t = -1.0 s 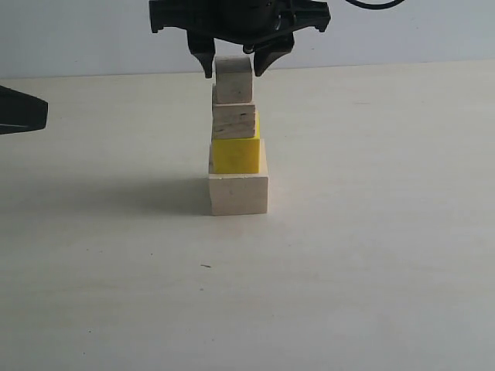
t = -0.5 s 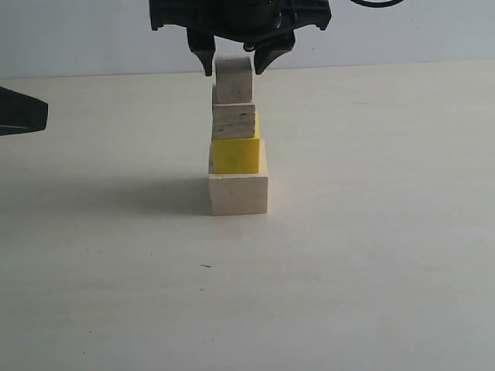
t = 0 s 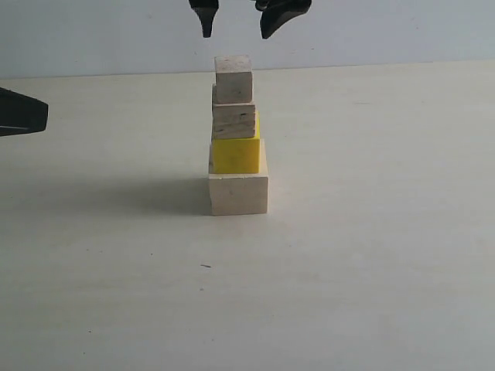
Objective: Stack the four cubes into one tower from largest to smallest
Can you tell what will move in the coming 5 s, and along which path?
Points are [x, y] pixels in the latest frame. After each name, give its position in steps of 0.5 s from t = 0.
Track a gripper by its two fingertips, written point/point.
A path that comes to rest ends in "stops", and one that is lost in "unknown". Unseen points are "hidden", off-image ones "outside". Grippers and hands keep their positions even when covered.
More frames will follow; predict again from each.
robot's left gripper: [45, 116]/[45, 117] [45, 117]/[45, 117] [25, 107]/[26, 107] outside outside outside outside outside outside outside outside
robot's right gripper: [203, 25]/[262, 29] [229, 8]/[230, 8] outside [462, 6]/[462, 6] outside outside stops

